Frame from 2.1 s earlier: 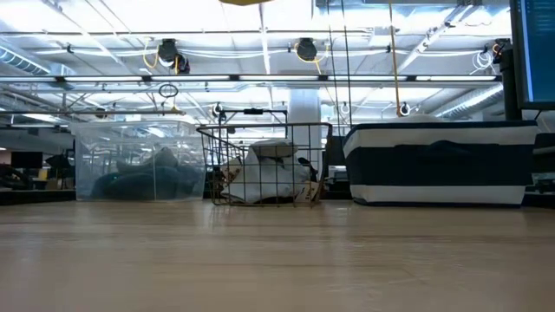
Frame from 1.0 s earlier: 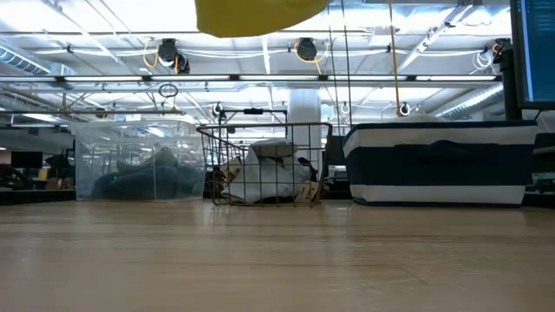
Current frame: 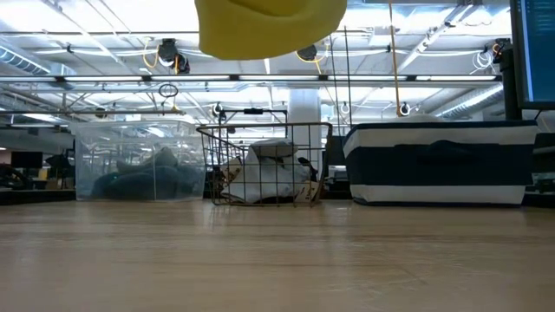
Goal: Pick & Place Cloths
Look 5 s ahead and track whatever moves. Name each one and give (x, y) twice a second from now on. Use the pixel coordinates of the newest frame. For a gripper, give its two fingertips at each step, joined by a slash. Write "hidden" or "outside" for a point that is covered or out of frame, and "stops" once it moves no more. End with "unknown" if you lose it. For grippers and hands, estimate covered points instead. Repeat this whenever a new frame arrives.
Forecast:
yellow cloth: (269, 19) (279, 28) (319, 21) (355, 23) (373, 33) (376, 46) (382, 66) (397, 78) (410, 110) (413, 136) (414, 143)
robot's left gripper: outside outside outside (178, 1)/outside (176, 1)/outside (166, 3)/outside outside outside outside outside outside
robot's right gripper: outside outside outside outside outside (373, 9)/(374, 7) (381, 35)/(383, 32) (396, 44)/(397, 42) (415, 78)/(416, 77) (439, 140)/(440, 139) (444, 159)/(446, 158)

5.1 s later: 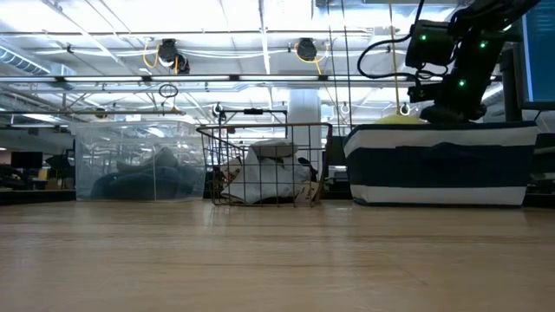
yellow cloth: (414, 144) (415, 144) (412, 139) (412, 146) (411, 152) (412, 146) (414, 123) (414, 142) stops
robot's left gripper: outside outside outside (118, 20)/outside (121, 12)/outside outside (96, 6)/outside outside (86, 7)/outside (95, 34)/(59, 5) (105, 40)/(73, 16)
robot's right gripper: (441, 158)/(444, 156) (435, 146)/(444, 146) (414, 108)/(424, 114) (398, 122)/(404, 124) (406, 161)/(407, 161) (403, 145)/(403, 145) (401, 91)/(401, 91) (417, 117)/(420, 117) (410, 109)/(416, 107) (416, 83)/(417, 87) (423, 62)/(423, 68)

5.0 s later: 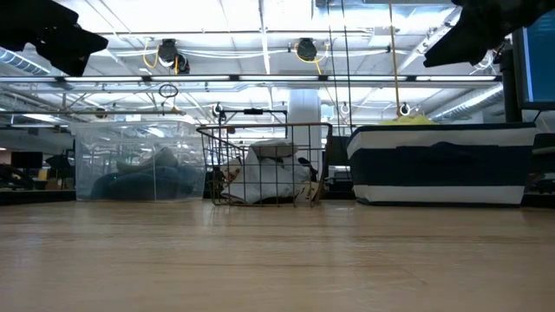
robot's left gripper: (105, 40)/(73, 16) (104, 41)/(77, 20) (102, 42)/(73, 22) (104, 53)/(75, 35) (104, 47)/(73, 30) (120, 59)/(97, 45) (125, 50)/(101, 34) (130, 56)/(109, 38) stops
robot's right gripper: (423, 62)/(423, 68) (418, 53)/(417, 57) (462, 54)/(453, 63) (451, 68)/(438, 79) (454, 92)/(440, 100) (451, 109)/(438, 114) (450, 105)/(436, 110) (462, 103)/(444, 107) stops

